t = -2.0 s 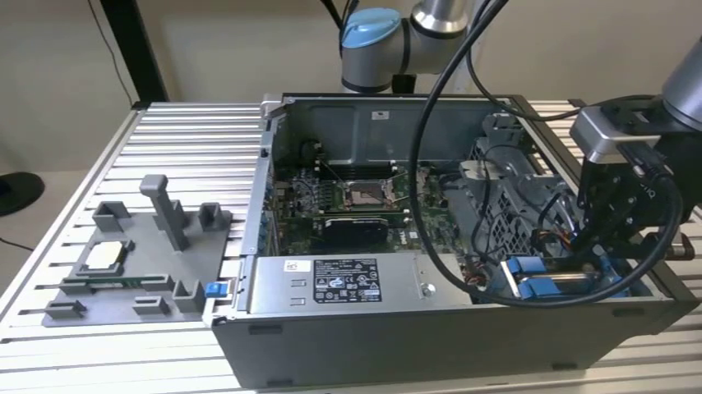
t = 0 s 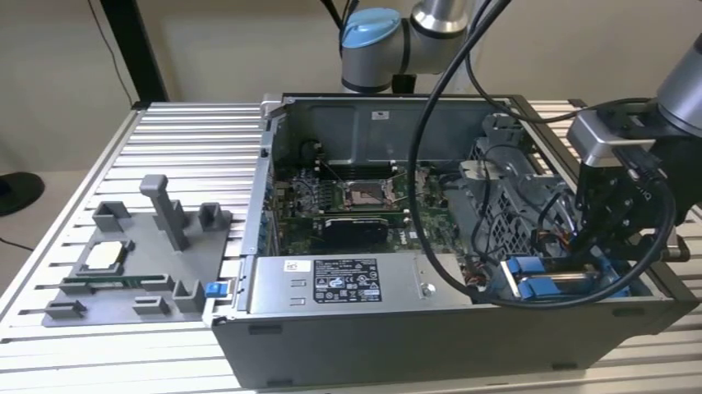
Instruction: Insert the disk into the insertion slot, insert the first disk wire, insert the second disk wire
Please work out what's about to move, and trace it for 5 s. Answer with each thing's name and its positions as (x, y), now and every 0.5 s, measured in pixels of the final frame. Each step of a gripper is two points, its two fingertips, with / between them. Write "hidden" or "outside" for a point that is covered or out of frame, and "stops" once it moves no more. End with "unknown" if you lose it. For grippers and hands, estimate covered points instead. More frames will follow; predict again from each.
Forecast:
gripper: (580, 254)/(580, 254) (579, 256)/(579, 256) (578, 256)/(578, 256) (568, 217)/(606, 282) (576, 205)/(617, 271) (584, 193)/(628, 259) (585, 191)/(630, 257) (587, 191)/(632, 257) (595, 191)/(641, 256) (602, 190)/(649, 256) (603, 190)/(650, 256)

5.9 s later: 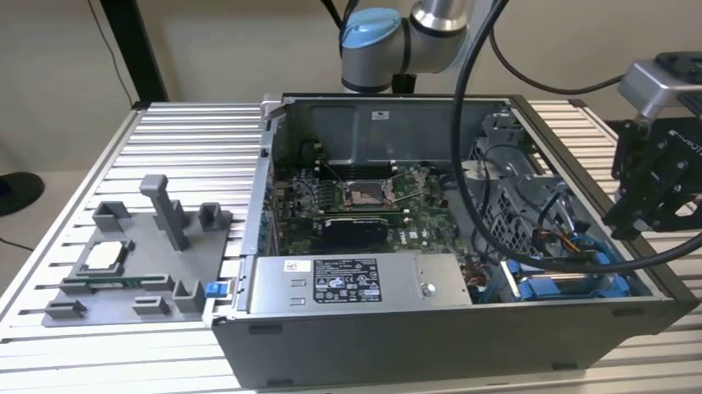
gripper: (602, 190)/(649, 255) (599, 187)/(645, 251) (597, 184)/(641, 246) (594, 182)/(638, 243) (594, 181)/(638, 243) (594, 181)/(638, 242) (595, 181)/(639, 242) (596, 182)/(639, 243) (590, 183)/(633, 244) (583, 184)/(625, 245) (578, 182)/(618, 244)

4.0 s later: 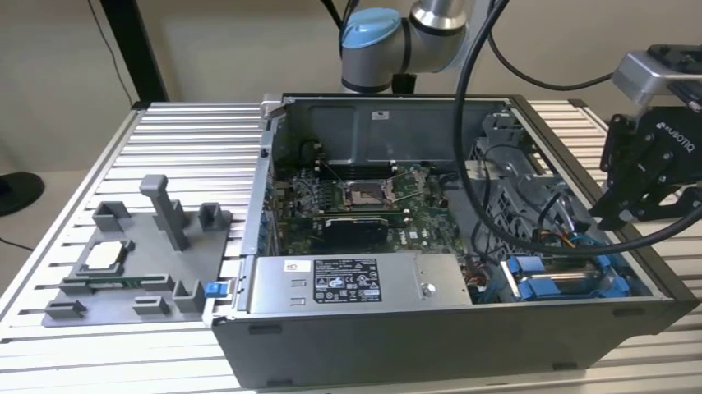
gripper: (590, 183)/(633, 244) (583, 184)/(625, 245) (578, 182)/(618, 244) (576, 181)/(616, 243) (576, 182)/(615, 243) (576, 183)/(616, 244) (575, 185)/(614, 246) (573, 185)/(611, 246) stops

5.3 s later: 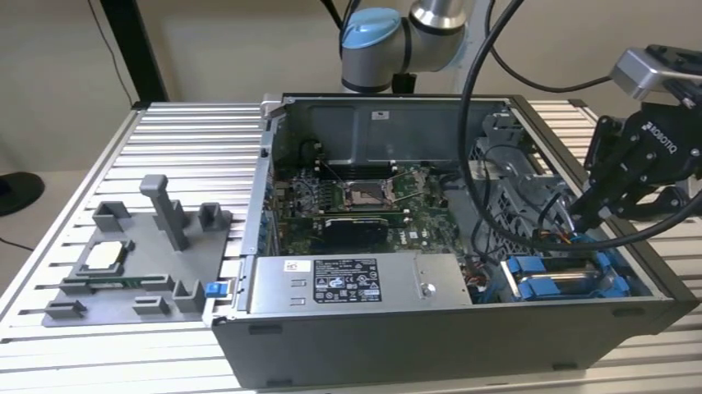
gripper: (573, 182)/(610, 241) (576, 181)/(614, 239) (576, 182)/(614, 240) (574, 186)/(611, 243) (574, 188)/(611, 245) (578, 200)/(601, 237) (584, 222)/(584, 222) stops

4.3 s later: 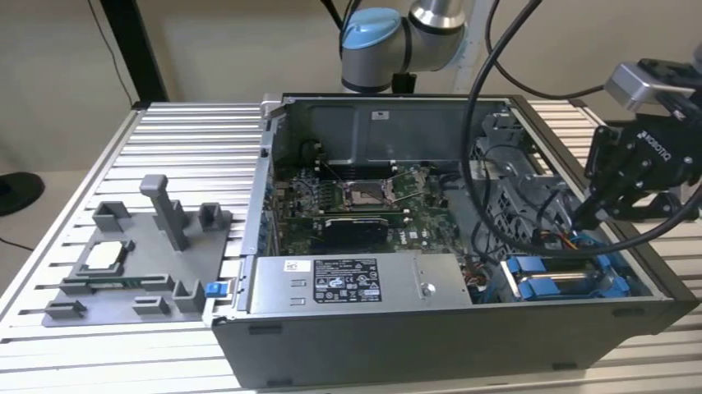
blue disk cable with black connector: (585, 238) (585, 236) (585, 234) (586, 232) (586, 232) (586, 235) (587, 237) (587, 242) (588, 246) (589, 249) (590, 252)
gripper: (581, 222)/(581, 222) (581, 220)/(581, 220) (583, 217)/(583, 217) (585, 214)/(585, 214) (585, 214)/(585, 214) (585, 217)/(585, 217) (587, 222)/(587, 222) (588, 227)/(588, 227) (591, 232)/(591, 232) (593, 237)/(593, 237) (595, 241)/(595, 241)

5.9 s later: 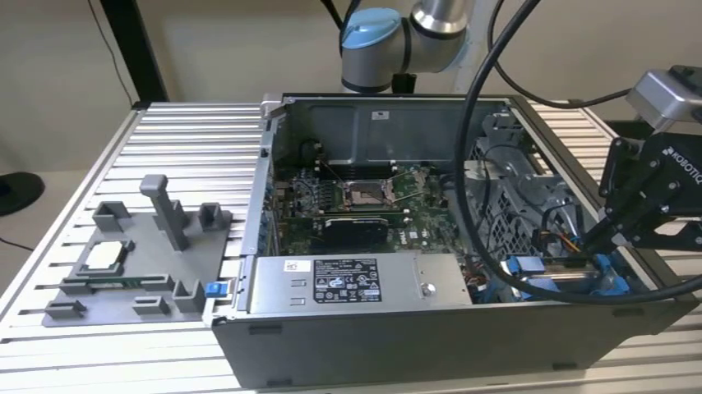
gripper: (596, 244)/(596, 244) (595, 244)/(595, 244) (596, 245)/(596, 245) (598, 248)/(598, 248) (602, 252)/(602, 252) (601, 255)/(601, 255) (594, 254)/(594, 254) (585, 245)/(585, 245) stops

